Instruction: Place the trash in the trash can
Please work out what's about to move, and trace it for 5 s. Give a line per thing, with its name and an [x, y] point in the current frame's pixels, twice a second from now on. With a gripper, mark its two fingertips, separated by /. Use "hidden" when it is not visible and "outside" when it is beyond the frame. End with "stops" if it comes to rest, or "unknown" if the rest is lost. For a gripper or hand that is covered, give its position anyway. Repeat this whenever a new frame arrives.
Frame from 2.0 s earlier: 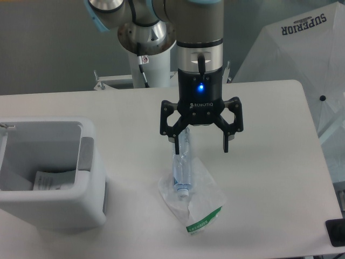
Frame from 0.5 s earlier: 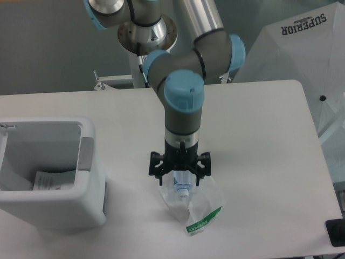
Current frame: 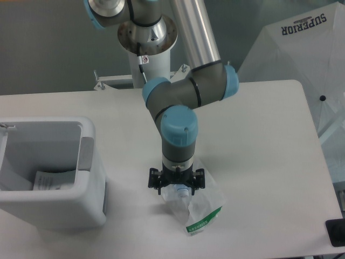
clear plastic bottle: [182, 161] [182, 161] [182, 161] [182, 161] [183, 162] [186, 167] [189, 172] [187, 175] [149, 171] [101, 163] [53, 154]
gripper: [191, 193]/[161, 192] [195, 195]/[166, 195] [197, 198]/[168, 198] [196, 197]/[171, 197] [190, 196]/[176, 196] [187, 195]/[179, 195] [193, 207]/[184, 207] [197, 208]/[184, 207] [150, 206]/[135, 203] [97, 162]/[79, 158] [25, 169]/[8, 163]

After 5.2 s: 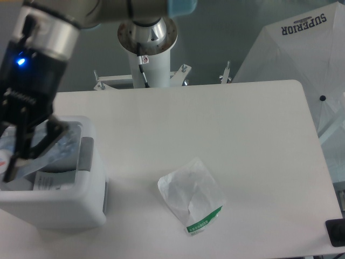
clear plastic bottle: [37, 152] [27, 155] [32, 158] [47, 174] [52, 178] stops
gripper: [0, 179]/outside outside outside [22, 190]/outside [109, 184]/[60, 173] [199, 175]/[160, 178] [211, 172]/[177, 171] [210, 181]/[178, 179] [186, 185]/[161, 172] [176, 188]/[153, 174] [174, 189]/[153, 175]

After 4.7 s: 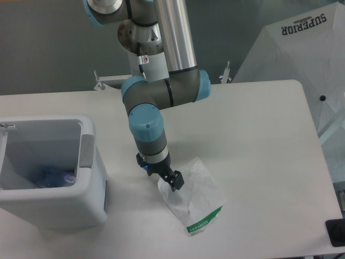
white plastic bag with green stripe: [192, 195] [192, 195] [193, 196] [200, 195] [209, 190] [202, 195] [146, 168] [45, 142] [20, 128] [26, 138] [36, 148]
gripper: [174, 189]/[152, 174] [173, 189]/[154, 176] [169, 186]/[159, 180] [165, 183]/[165, 183] [189, 173]/[189, 173] [186, 162]/[186, 162] [125, 113]/[125, 113] [31, 77]/[31, 77] [11, 76]/[11, 76] [21, 89]/[21, 89] [38, 111]/[38, 111]

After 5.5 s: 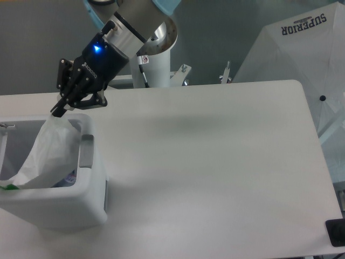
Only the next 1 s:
white plastic bag with green stripe: [47, 157] [46, 160] [40, 160]
gripper: [56, 115]/[56, 115] [67, 123]/[48, 101] [97, 118]/[64, 89]

